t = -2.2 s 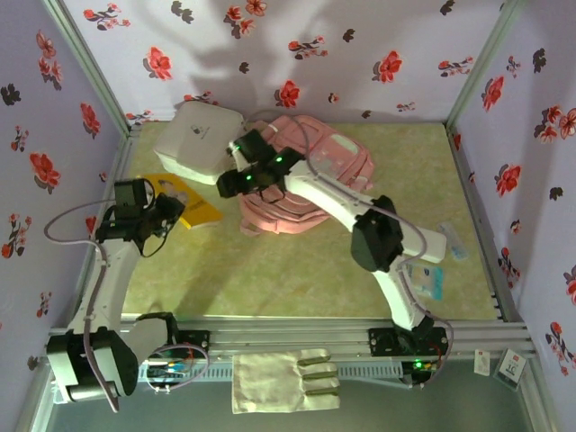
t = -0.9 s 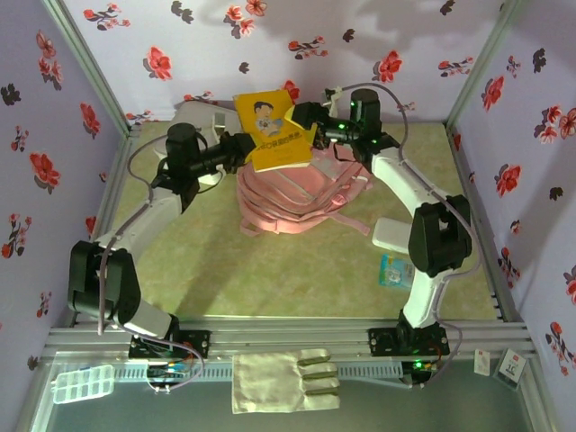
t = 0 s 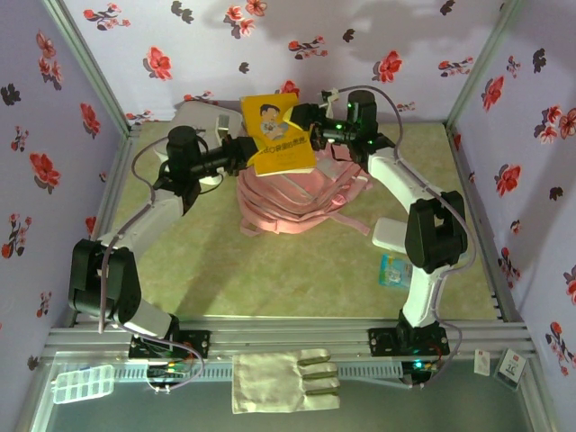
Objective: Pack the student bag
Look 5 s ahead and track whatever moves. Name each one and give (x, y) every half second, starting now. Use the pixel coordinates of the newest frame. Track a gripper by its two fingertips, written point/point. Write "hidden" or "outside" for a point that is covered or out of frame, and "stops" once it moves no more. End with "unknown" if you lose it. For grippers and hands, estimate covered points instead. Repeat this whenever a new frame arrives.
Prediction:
yellow book: (278, 134) (275, 139) (284, 136) (273, 150) (245, 160) (217, 170) (189, 184) (191, 192) (193, 198) (196, 199) (201, 199)
robot's left gripper: (265, 147)/(265, 146) (262, 154)/(263, 152) (255, 172)/(264, 155) (265, 178)/(273, 159) (261, 162)/(262, 158) (240, 171)/(241, 168) (180, 189)/(182, 186) (177, 199)/(179, 197) (180, 200)/(183, 198) stops
robot's right gripper: (284, 119)/(290, 133) (289, 124)/(290, 126) (301, 125)/(301, 127) (293, 141)/(294, 143) (298, 141)/(298, 144) (306, 146)/(320, 160) (299, 167)/(321, 166) (278, 189)/(295, 182) (278, 195)/(292, 187) (280, 197)/(293, 189) (288, 178)/(288, 178)

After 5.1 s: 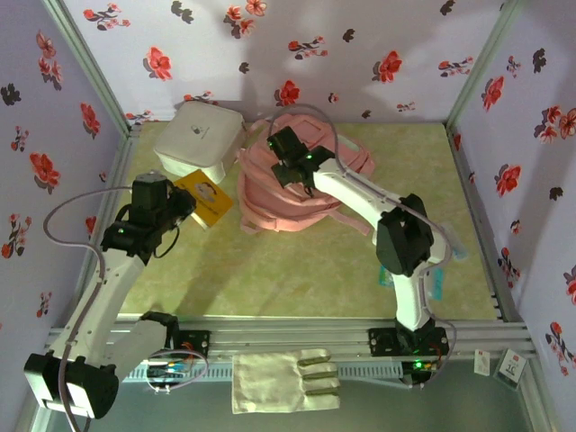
yellow book: (202, 199) (226, 188) (251, 180) (274, 173) (290, 164) (299, 164) (299, 165) (301, 166) hidden hidden hidden
pink backpack: (301, 173) (301, 172) (301, 172) (301, 171) (303, 170) (305, 172) (306, 172) (309, 175) (311, 182) stops
robot's left gripper: (186, 200)/(188, 197) (204, 189)/(206, 187) (238, 185)/(238, 183) (264, 171)/(264, 169) (277, 167)/(278, 164) (285, 169)/(290, 158) (275, 181)/(282, 165) (240, 206)/(250, 189) (209, 188)/(233, 172) (249, 168)/(275, 160) (269, 174)/(287, 169)
robot's right gripper: (290, 168)/(291, 168) (297, 147)/(297, 147) (300, 144)/(300, 144) (302, 144)/(303, 144) (309, 140)/(309, 140) (311, 142)/(311, 142) (311, 143)/(312, 143) (306, 160)/(307, 160) (302, 203)/(317, 200) (334, 187)/(356, 194) (334, 192)/(350, 205)

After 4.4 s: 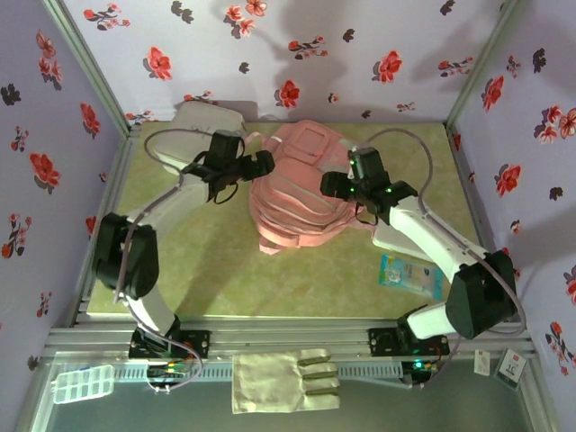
robot's left gripper: (241, 170)/(268, 161) (267, 171)/(287, 166) (276, 186)/(293, 182) (301, 205)/(321, 204) (259, 185)/(284, 195) (259, 212)/(267, 220) (266, 209)/(272, 216) (268, 209)/(274, 216) (271, 211)/(276, 218) (274, 215)/(276, 217) (283, 226)/(285, 228)
robot's right gripper: (327, 183)/(350, 187) (337, 193)/(355, 206) (328, 182)/(344, 192) (343, 160)/(363, 169) (344, 172)/(365, 183) (325, 194)/(345, 205) (323, 192)/(343, 203) (322, 194)/(341, 205) stops

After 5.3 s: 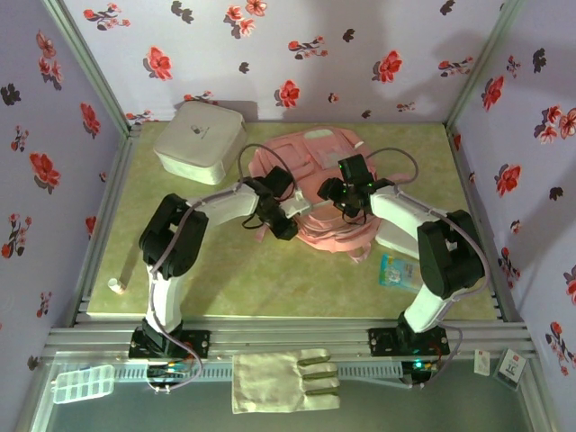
pink backpack: (320, 187) (320, 187) (320, 187) (320, 187) (318, 184) (315, 178) (316, 174) stops
robot's left gripper: (293, 234)/(294, 236) (295, 233)/(301, 240) (283, 200)/(300, 201) (293, 195)/(306, 190) (296, 195)/(305, 191) (297, 189)/(297, 189) (303, 177)/(303, 177) (304, 168)/(304, 168) stops
robot's right gripper: (324, 194)/(340, 205) (325, 192)/(342, 203) (331, 185)/(350, 196) (335, 190)/(354, 201) (340, 198)/(356, 208) (337, 182)/(352, 190) (353, 178)/(373, 185) (312, 219)/(325, 218) (309, 224)/(317, 224) (313, 221)/(314, 221) (325, 223)/(327, 223)

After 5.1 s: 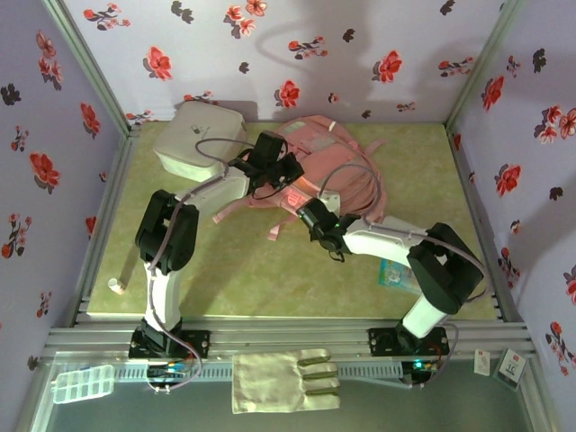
pink backpack: (319, 173) (319, 173) (312, 173) (300, 174) (298, 174) (298, 173) (299, 173) (299, 173) (298, 174) stops
robot's left gripper: (300, 172)/(300, 172) (299, 175)/(299, 175) (287, 169)/(295, 165) (252, 192)/(268, 183) (261, 208)/(270, 195) (267, 206)/(269, 202) (270, 204)/(270, 204) (270, 204)/(270, 204) (265, 202)/(265, 202) (238, 207)/(252, 195) (257, 221)/(268, 209)
robot's right gripper: (327, 223)/(329, 223) (354, 221)/(355, 221) (337, 218)/(338, 218) (294, 218)/(295, 218) (289, 219)/(289, 219) (290, 218)/(290, 218) (305, 216)/(306, 216) (329, 217)/(329, 217) (325, 217)/(325, 217) (287, 224)/(287, 224) (285, 223)/(285, 223)

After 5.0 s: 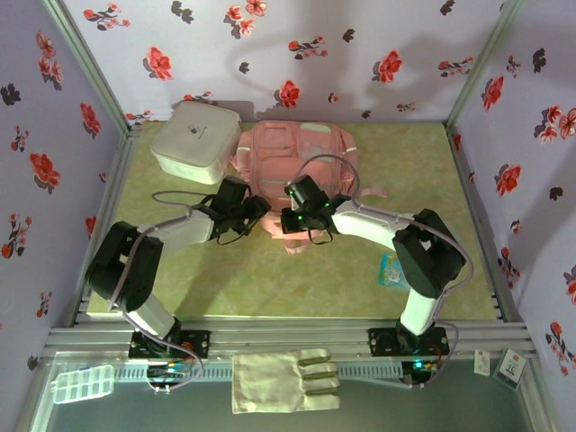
robot's left gripper: (257, 221)/(268, 209) (262, 215)/(263, 214) (262, 210)/(262, 210) (258, 207)/(258, 207) (253, 207)/(254, 207) (243, 199)/(260, 195) (284, 203)/(302, 212) (301, 207)/(310, 214) (307, 213)/(309, 215) (301, 214)/(302, 214) (294, 218)/(294, 219)
robot's right gripper: (285, 223)/(285, 223) (299, 223)/(299, 223) (324, 217)/(324, 217) (319, 217)/(319, 217) (335, 218)/(335, 218) (330, 212)/(330, 212) (321, 213)/(321, 213) (320, 214)/(321, 214) (322, 214)/(323, 214) (336, 208)/(336, 208) (347, 197)/(347, 197)

